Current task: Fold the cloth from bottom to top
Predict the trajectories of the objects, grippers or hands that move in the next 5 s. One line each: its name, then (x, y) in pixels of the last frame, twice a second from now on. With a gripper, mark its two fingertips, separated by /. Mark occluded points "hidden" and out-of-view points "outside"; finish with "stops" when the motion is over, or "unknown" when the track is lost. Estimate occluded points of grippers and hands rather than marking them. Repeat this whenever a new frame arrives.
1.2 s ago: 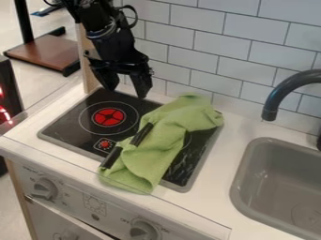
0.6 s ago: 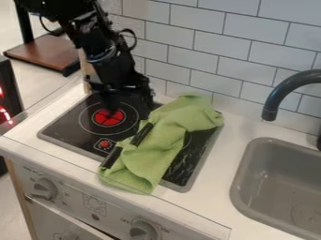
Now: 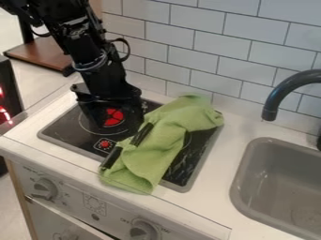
green cloth: (160, 141) (160, 141) (160, 141) (161, 141) (163, 140) (170, 134) (177, 124) (182, 112) (191, 117) (193, 121) (193, 121)
black robot gripper: (98, 128)/(134, 134) (90, 151)/(125, 157) (89, 165)/(123, 171) (97, 171)/(123, 176) (107, 168)/(123, 173) (121, 150)/(131, 155) (136, 120)/(145, 125) (152, 90)/(162, 94) (175, 97)/(185, 101) (181, 105)/(195, 109) (178, 109)/(202, 110)

